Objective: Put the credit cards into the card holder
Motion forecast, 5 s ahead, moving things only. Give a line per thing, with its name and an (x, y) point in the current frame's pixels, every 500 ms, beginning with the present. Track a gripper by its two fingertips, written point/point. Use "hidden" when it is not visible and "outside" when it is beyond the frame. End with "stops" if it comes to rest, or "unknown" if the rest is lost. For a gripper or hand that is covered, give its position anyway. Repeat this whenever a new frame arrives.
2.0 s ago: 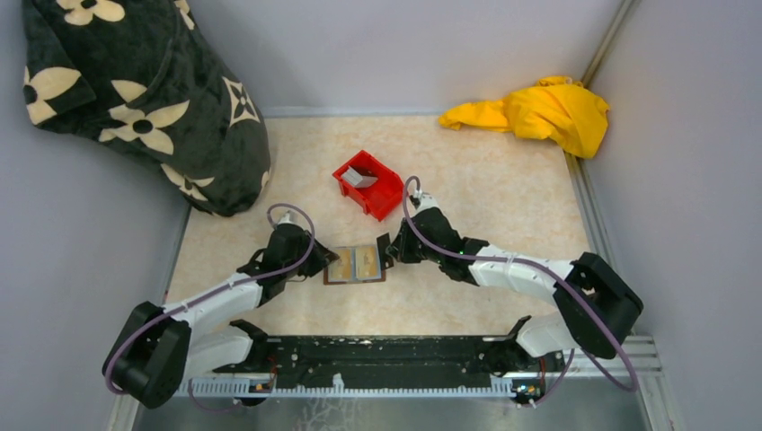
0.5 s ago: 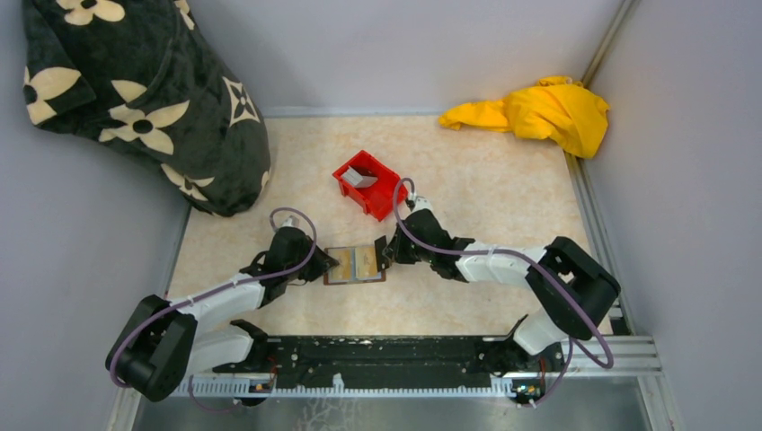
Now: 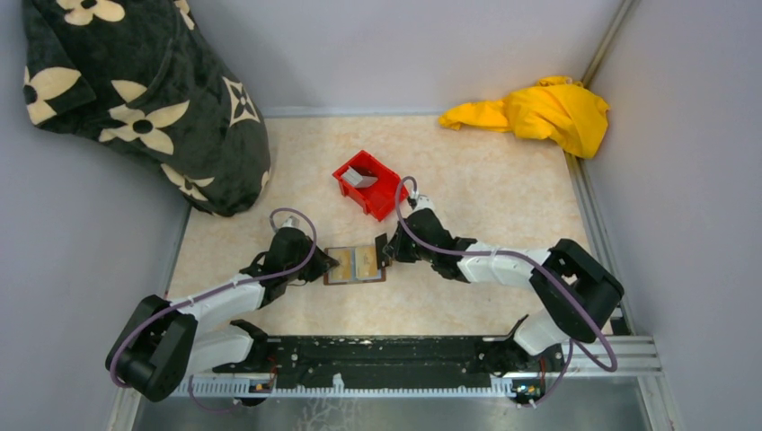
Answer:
black credit card: (382, 251) (385, 254) (382, 256) (380, 258) (384, 257) (385, 257) (383, 259) (382, 260) (376, 257) (366, 255) (354, 257)
robot's right gripper: (385, 248)/(385, 248) (387, 251)/(387, 251) (386, 253)/(386, 253) (383, 256)/(383, 256) (389, 254)/(389, 254) (389, 255)/(389, 255) (386, 256)/(386, 256) (386, 259)/(386, 259) (380, 255)/(380, 255) (369, 252)/(369, 252) (356, 254)/(356, 254)

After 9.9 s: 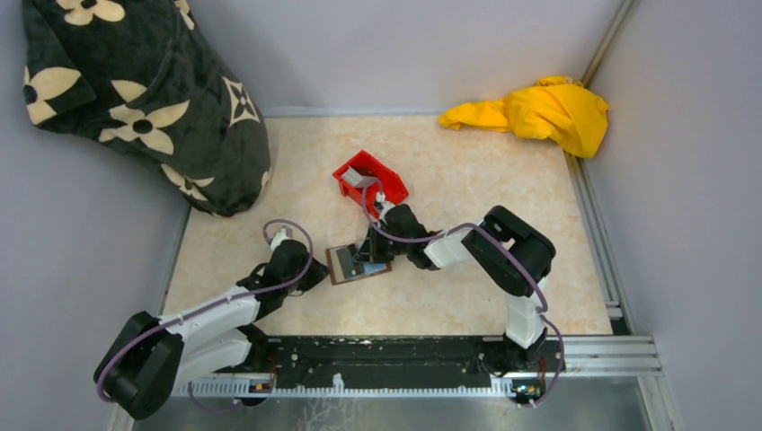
robot's right gripper: (354, 260)/(354, 260) (351, 259)/(354, 259) (346, 260)/(355, 260) (345, 261)/(355, 259) (343, 262)/(354, 258) (339, 263)/(354, 257) (339, 265)/(354, 258) (338, 266)/(354, 258) (344, 268)/(359, 261) (349, 263)/(364, 257) (364, 253)/(364, 253)

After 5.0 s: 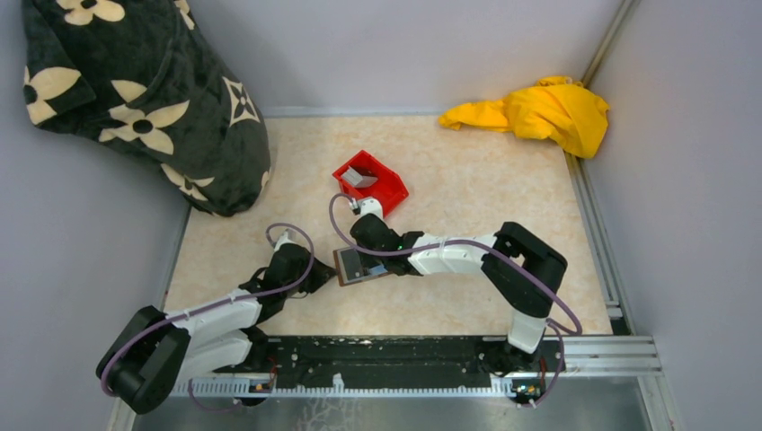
robot's right gripper: (364, 253)/(364, 253) (367, 256)/(367, 256) (365, 257)/(365, 257) (364, 257)/(369, 255) (389, 256)/(407, 253) (396, 261)/(412, 261) (385, 257)/(400, 258) (386, 265)/(397, 269) (391, 273)/(401, 277) (393, 270)/(395, 270) (396, 267)/(396, 267)

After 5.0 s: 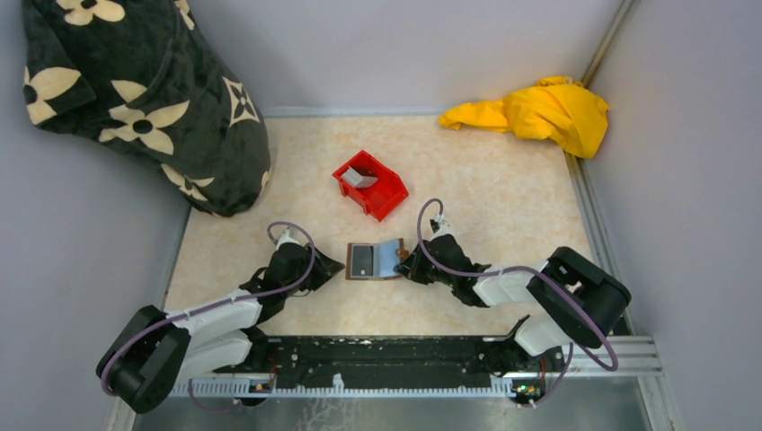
brown card holder: (376, 260) (377, 262) (380, 261) (384, 260) (382, 263) (382, 261) (386, 260) (390, 260) stops
robot's left gripper: (335, 271)/(343, 265) (340, 268)/(340, 267) (353, 263)/(353, 263) (355, 265)/(355, 265) (355, 268)/(355, 268) (355, 259)/(355, 259) (366, 248)/(366, 248) (386, 249)/(386, 249) (393, 259)/(393, 259) (390, 268)/(390, 268) (393, 267)/(393, 267)

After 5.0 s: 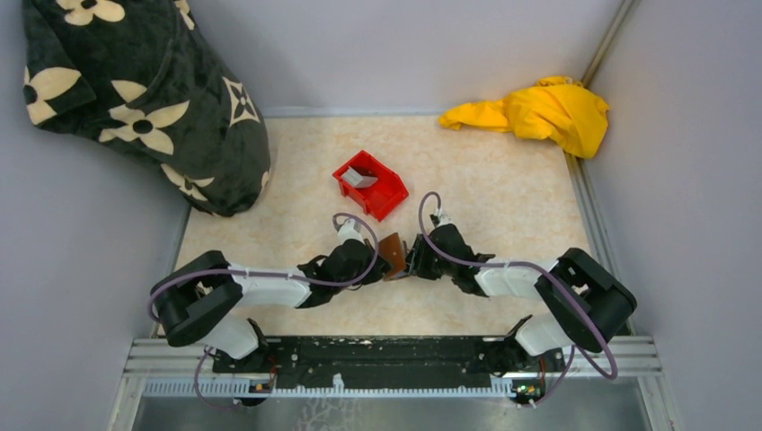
robot's left gripper: (393, 267)/(393, 267) (395, 265)/(395, 265) (392, 271)/(392, 271) (390, 273)/(390, 273) (376, 280)/(376, 280) (366, 279)/(366, 279) (360, 266)/(360, 266) (363, 258)/(363, 258) (366, 257)/(366, 257) (372, 256)/(372, 256) (384, 256)/(384, 256)
robot's right gripper: (400, 266)/(409, 268) (405, 262)/(414, 263) (412, 256)/(422, 256) (412, 251)/(422, 251) (409, 251)/(419, 251) (406, 259)/(418, 257) (404, 263)/(421, 260) (398, 256)/(416, 253) (403, 254)/(421, 251) stops

